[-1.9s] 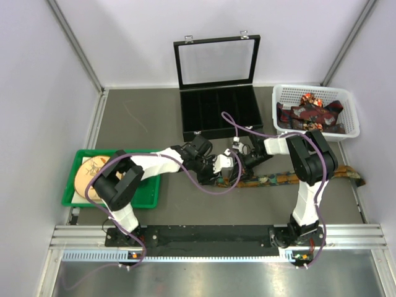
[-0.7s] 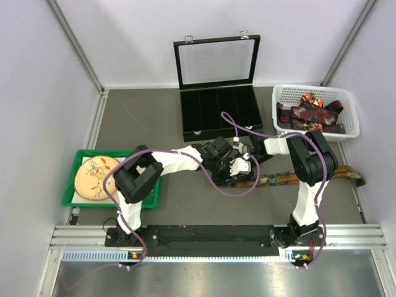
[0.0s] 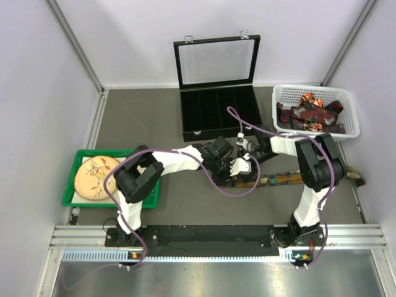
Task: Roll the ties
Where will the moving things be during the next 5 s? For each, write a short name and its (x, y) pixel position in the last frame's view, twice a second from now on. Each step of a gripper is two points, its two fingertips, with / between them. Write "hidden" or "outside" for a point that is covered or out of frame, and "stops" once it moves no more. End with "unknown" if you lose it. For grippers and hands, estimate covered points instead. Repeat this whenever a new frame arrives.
robot's left gripper: (227, 180)/(227, 186) (227, 180)/(227, 188) (224, 171)/(225, 187) (233, 176)/(233, 183) (225, 173)/(227, 184) (213, 172)/(215, 185) (220, 175)/(221, 183) (232, 174)/(232, 180) stops
robot's right gripper: (231, 179)/(233, 180) (230, 181)/(230, 181) (233, 182)/(233, 182) (233, 179)/(233, 179) (229, 179)/(229, 179) (230, 179)/(230, 179) (230, 180)/(230, 180) (230, 180)/(230, 180) (231, 179)/(231, 179) (237, 172)/(239, 173) (232, 175)/(233, 176)

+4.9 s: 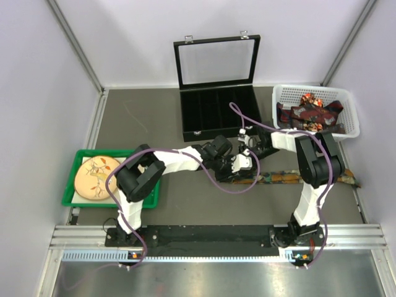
robot's left gripper: (230, 177)/(230, 182) (230, 174)/(230, 184) (222, 171)/(224, 184) (234, 174)/(235, 184) (233, 176)/(233, 181) (228, 175)/(229, 180) (227, 174)/(229, 181) (218, 170)/(221, 183) (235, 171)/(237, 184) (239, 174)/(239, 179) (230, 174)/(231, 179)
robot's right gripper: (232, 175)/(234, 176) (233, 178)/(233, 178) (236, 179)/(236, 179) (237, 180)/(237, 180) (237, 178)/(238, 179) (234, 172)/(237, 175) (230, 175)/(230, 175) (238, 177)/(238, 177) (240, 178)/(240, 178) (240, 176)/(241, 177) (236, 171)/(239, 173)

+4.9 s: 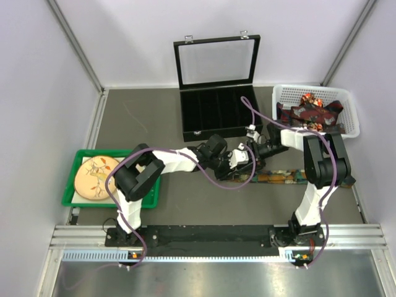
robot's left gripper: (230, 173)/(231, 179) (230, 174)/(231, 179) (229, 171)/(231, 182) (225, 170)/(227, 182) (237, 174)/(238, 180) (233, 174)/(233, 180) (232, 173)/(233, 180) (229, 169)/(231, 181) (215, 146)/(220, 164) (227, 165)/(229, 182) (239, 172)/(240, 179)
robot's right gripper: (237, 170)/(241, 172) (231, 172)/(233, 173) (233, 175)/(233, 175) (237, 177)/(237, 177) (239, 177)/(239, 177) (239, 170)/(243, 172) (232, 173)/(235, 174) (235, 174)/(235, 174) (239, 175)/(239, 175) stops

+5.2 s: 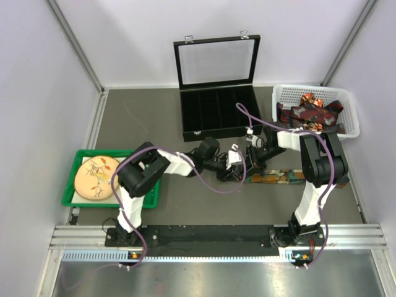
orange and green patterned tie: (288, 176) (283, 176) (282, 176) (282, 176) (282, 176) (279, 175) stops
robot's left gripper: (237, 172)/(238, 179) (228, 172)/(229, 178) (227, 172)/(228, 179) (219, 164)/(221, 179) (234, 168)/(236, 181) (231, 172)/(232, 178) (230, 172)/(231, 178) (225, 164)/(228, 179) (237, 166)/(238, 182) (238, 172)/(239, 179) (229, 167)/(231, 181)
robot's right gripper: (241, 175)/(242, 175) (236, 168)/(241, 171) (229, 172)/(231, 173) (235, 174)/(235, 174) (238, 175)/(238, 175) (241, 173)/(243, 174) (232, 171)/(235, 172) (236, 173)/(236, 173) (240, 173)/(240, 173) stops

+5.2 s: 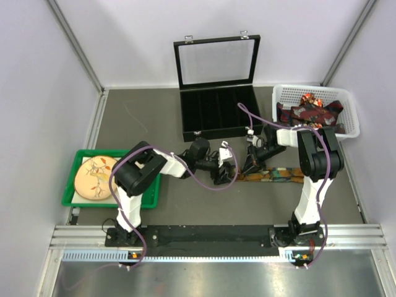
orange and green patterned tie: (277, 175) (277, 175) (278, 175) (279, 175) (280, 175) (279, 175) (276, 175) (269, 174) stops
robot's left gripper: (232, 168)/(233, 181) (238, 172)/(239, 177) (236, 172)/(237, 178) (236, 171)/(237, 178) (230, 165)/(232, 179) (243, 167)/(244, 182) (241, 170)/(242, 176) (228, 172)/(229, 178) (228, 171)/(229, 179) (221, 166)/(224, 181) (239, 167)/(242, 182)
robot's right gripper: (241, 175)/(241, 175) (241, 174)/(241, 174) (244, 171)/(247, 172) (241, 172)/(243, 173) (247, 173)/(247, 173) (250, 174)/(250, 174) (244, 172)/(244, 172) (234, 168)/(238, 169) (233, 172)/(233, 172) (242, 175)/(242, 175) (242, 175)/(242, 175)

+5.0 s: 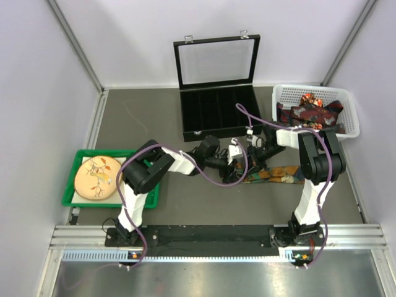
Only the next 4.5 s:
orange and green patterned tie: (272, 174) (267, 173) (262, 172) (260, 171) stops
robot's left gripper: (240, 168)/(242, 180) (238, 173)/(238, 179) (231, 169)/(232, 175) (227, 168)/(228, 174) (228, 167)/(228, 173) (224, 170)/(225, 177) stops
robot's right gripper: (242, 175)/(242, 175) (248, 169)/(250, 170) (260, 171)/(262, 171) (261, 174)/(262, 173) (261, 174)/(262, 174) (260, 174)/(261, 174) (249, 161)/(253, 162) (230, 169)/(234, 172) (228, 171)/(231, 173) (231, 173)/(231, 173)

